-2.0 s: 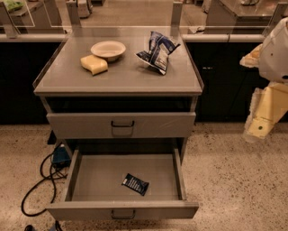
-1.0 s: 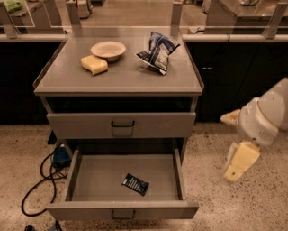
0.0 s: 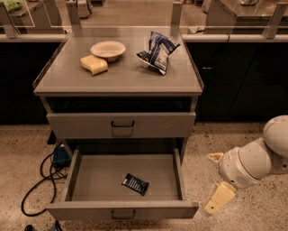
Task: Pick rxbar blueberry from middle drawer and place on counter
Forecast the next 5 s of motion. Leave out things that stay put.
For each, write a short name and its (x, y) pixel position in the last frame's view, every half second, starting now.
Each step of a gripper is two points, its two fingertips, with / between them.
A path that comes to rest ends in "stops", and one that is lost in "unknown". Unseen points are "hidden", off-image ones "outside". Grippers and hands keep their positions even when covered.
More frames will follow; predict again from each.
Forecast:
robot gripper with yellow fingers: (207, 213)/(207, 156) (193, 207)/(200, 152) (165, 186)/(184, 136) (155, 177)/(176, 130) (144, 169)/(168, 125) (131, 169)/(157, 128) (112, 186)/(137, 146) (111, 186)/(137, 148) (111, 185)/(136, 150) (114, 185)/(137, 153) (119, 187)/(141, 156)

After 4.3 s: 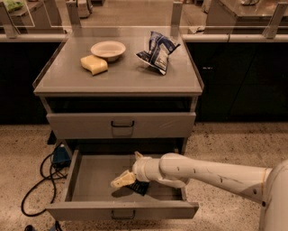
robot gripper with yellow fingers: (112, 185)/(136, 152) (117, 186)/(140, 155) (122, 188)/(143, 158) (123, 190)/(144, 159) (124, 191)/(144, 161) (124, 194)/(145, 163) (125, 197)/(146, 168) (125, 199)/(146, 171) (127, 195)/(143, 172) (128, 189)/(139, 174) (130, 186)/(138, 175)

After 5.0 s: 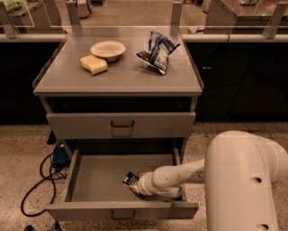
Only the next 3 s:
dark blue rxbar: (136, 182) (134, 176) (132, 164) (134, 147) (135, 133) (135, 137) (130, 173)
robot gripper with yellow fingers: (130, 186)/(138, 175) (129, 180)/(137, 168) (126, 168)/(135, 156) (129, 152)/(137, 140) (131, 134)/(137, 126) (131, 121)/(135, 116) (129, 117)/(132, 114)

